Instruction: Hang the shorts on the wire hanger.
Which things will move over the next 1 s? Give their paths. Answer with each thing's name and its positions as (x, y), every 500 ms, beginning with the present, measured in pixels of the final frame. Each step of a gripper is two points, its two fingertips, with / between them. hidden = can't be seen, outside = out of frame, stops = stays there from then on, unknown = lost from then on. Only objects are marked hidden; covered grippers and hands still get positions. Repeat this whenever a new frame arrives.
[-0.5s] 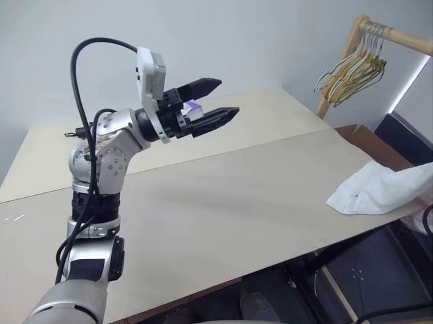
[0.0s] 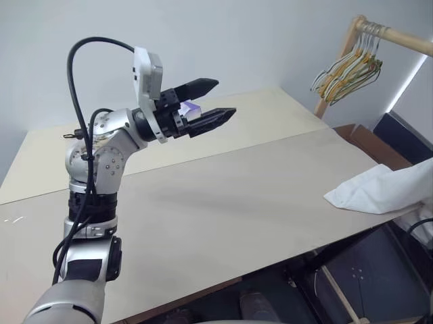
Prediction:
white shorts: (388, 191) (386, 188) (377, 188)
left gripper: (219, 82)/(236, 109) (214, 83)/(232, 111) (203, 96)/(221, 123)

